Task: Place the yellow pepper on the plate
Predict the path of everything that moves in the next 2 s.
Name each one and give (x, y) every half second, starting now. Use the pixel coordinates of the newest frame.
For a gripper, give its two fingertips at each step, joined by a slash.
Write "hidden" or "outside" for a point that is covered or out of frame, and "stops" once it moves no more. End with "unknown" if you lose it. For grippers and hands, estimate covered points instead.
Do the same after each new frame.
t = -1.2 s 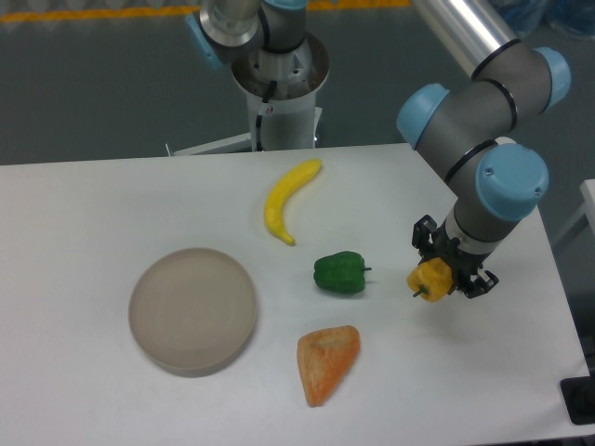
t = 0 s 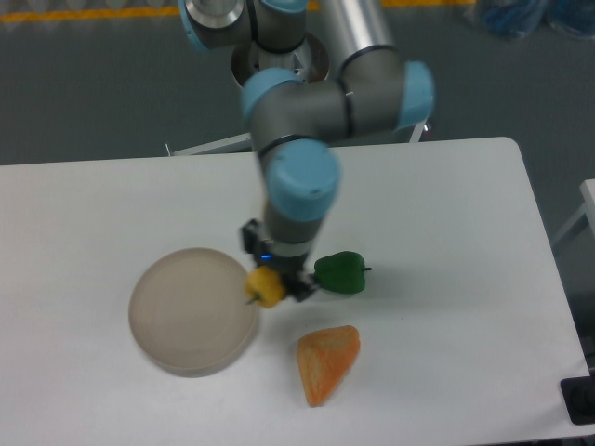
yellow pepper: (267, 286) (195, 301) (187, 303) stops
robot gripper: (258, 275)/(282, 295) (184, 293)/(206, 314) (188, 286)/(219, 312) (266, 279)/(303, 310) (353, 277)/(392, 308)

